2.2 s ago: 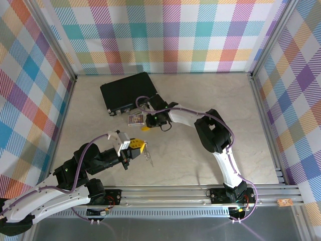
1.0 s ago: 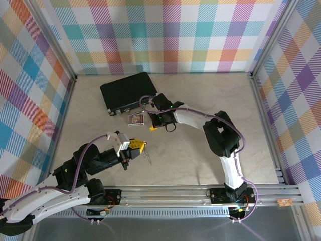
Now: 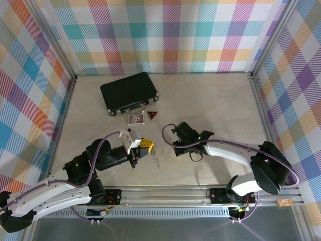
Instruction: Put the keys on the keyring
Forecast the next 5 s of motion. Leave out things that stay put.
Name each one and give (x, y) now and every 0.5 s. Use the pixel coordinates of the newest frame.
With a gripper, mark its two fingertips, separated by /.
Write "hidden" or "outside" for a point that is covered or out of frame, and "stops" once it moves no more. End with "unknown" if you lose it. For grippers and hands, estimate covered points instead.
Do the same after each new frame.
robot's right gripper: (177, 147)/(177, 147) (180, 157)/(180, 157) (181, 159)/(183, 159) (179, 157)/(182, 156) (181, 162)/(184, 160) (182, 161)/(183, 161) (181, 160)/(181, 160) (184, 161)/(184, 161) (190, 159)/(190, 159) stops

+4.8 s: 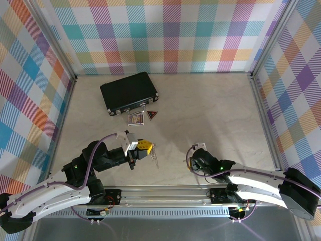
robot's right gripper: (192, 159)/(192, 159) (189, 158)/(197, 157) (189, 148)/(200, 146) (186, 154)/(194, 153) (187, 158)/(193, 157) (189, 158)/(192, 158) (190, 159)/(193, 159) stops

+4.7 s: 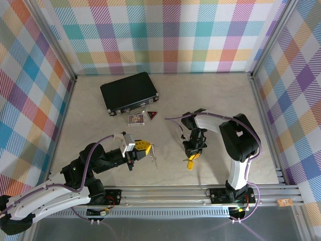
key with yellow tag: (189, 164) (188, 161) (187, 158) (186, 161) (183, 160) stops
robot's right gripper: (191, 159)/(193, 159) (192, 159)/(193, 159) (189, 153)/(189, 153) (183, 156)/(183, 156) (180, 155)/(181, 155) (178, 154)/(185, 153) (182, 155)/(188, 154) (180, 156)/(184, 156) stops

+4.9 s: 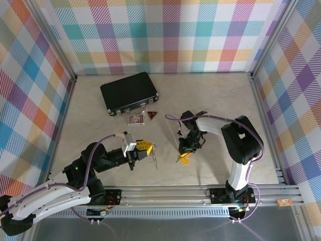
key with yellow tag: (183, 160) (183, 160) (182, 160) (174, 158) (167, 157) (161, 155) (160, 154) (158, 153) (157, 153) stops
metal keyring with yellow tab: (152, 155) (154, 155) (155, 155) (153, 158) (151, 161) (149, 163) (150, 163) (150, 162) stops
robot's right gripper: (182, 156)/(184, 156) (182, 157)/(183, 157) (182, 157)/(182, 157) (182, 148)/(182, 148) (171, 146)/(171, 146) (161, 150)/(161, 150) (160, 150)/(160, 150) (158, 148)/(158, 148) stops

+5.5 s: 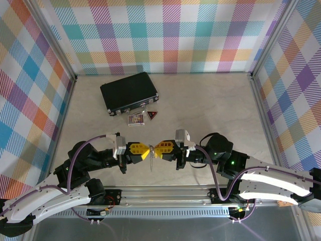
key with yellow tag: (155, 153) (155, 153) (154, 153) (153, 153) (153, 154) (153, 155) (154, 156) (154, 157) (154, 157) (154, 159) (153, 161)
metal keyring with yellow tab: (150, 156) (150, 159) (150, 158) (149, 158) (149, 159) (150, 161) (150, 160) (150, 159) (150, 160) (150, 161) (150, 163)
robot's right gripper: (155, 149)/(155, 149) (155, 149)/(155, 149) (154, 149)/(154, 149) (153, 149)/(153, 149) (153, 151)/(153, 151) (153, 152)/(153, 152) (153, 153)/(153, 153) (154, 155)/(154, 153) (154, 155)/(154, 155) (154, 162)/(154, 159) (160, 154)/(160, 151)

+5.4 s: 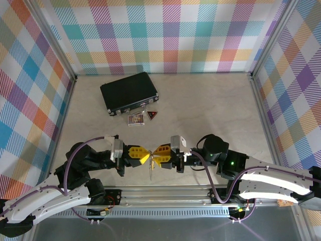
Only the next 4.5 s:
key with yellow tag: (153, 162) (153, 163) (153, 163) (152, 162) (156, 156) (158, 158) (159, 161) stops
metal keyring with yellow tab: (150, 164) (149, 165) (147, 167) (148, 167) (153, 161) (155, 163) (156, 167) stops
robot's left gripper: (150, 153)/(150, 153) (150, 153)/(150, 154) (150, 154)/(150, 154) (150, 153)/(150, 153) (149, 148)/(150, 153) (148, 151)/(149, 157) (153, 155)/(153, 160) (154, 157)/(154, 158) (154, 158)/(154, 159) (154, 154)/(154, 154)
robot's right gripper: (154, 159)/(154, 154) (153, 158)/(153, 154) (152, 159)/(152, 157) (152, 156)/(152, 156) (157, 148)/(157, 148) (158, 154)/(158, 154) (159, 157)/(159, 157) (158, 159)/(158, 159) (157, 160)/(157, 160) (159, 159)/(160, 153)

